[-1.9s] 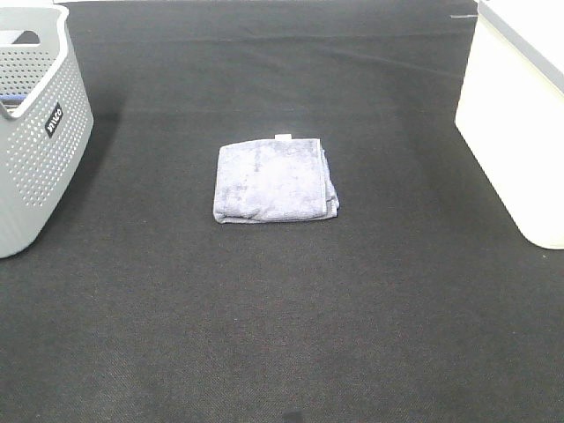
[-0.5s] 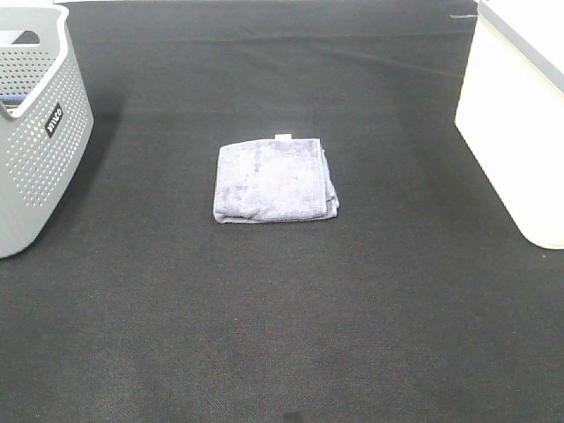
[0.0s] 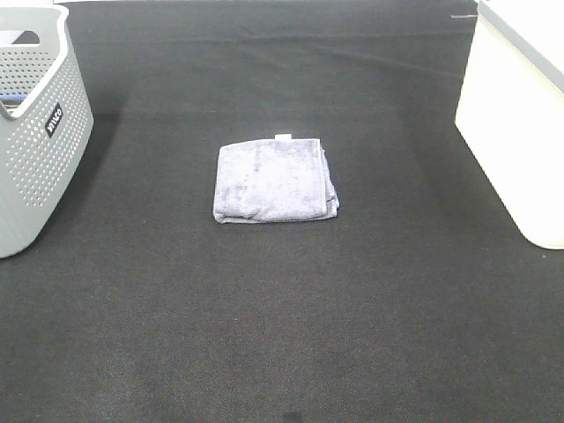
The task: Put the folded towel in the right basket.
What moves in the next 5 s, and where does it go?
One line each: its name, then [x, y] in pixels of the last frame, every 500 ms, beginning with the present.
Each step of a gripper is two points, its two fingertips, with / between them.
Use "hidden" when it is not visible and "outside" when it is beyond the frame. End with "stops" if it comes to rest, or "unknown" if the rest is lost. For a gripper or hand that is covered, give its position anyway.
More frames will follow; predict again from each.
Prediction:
black robot gripper: outside outside outside outside outside outside outside [331, 82]/[384, 86] [331, 118]/[375, 130] [325, 154]/[360, 173] [311, 169]/[341, 183]

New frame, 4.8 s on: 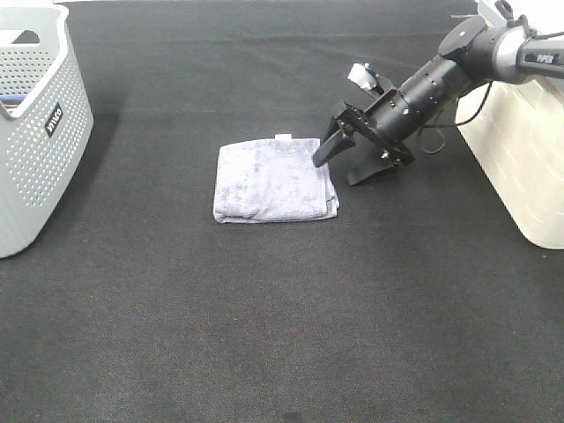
folded lavender towel: [274, 181] [274, 180] [317, 108] [371, 19] [460, 29] [561, 48] hidden hidden hidden hidden hidden
black robot gripper: [316, 163]/[350, 182] [302, 179]/[327, 183] outside outside outside outside outside outside outside outside outside

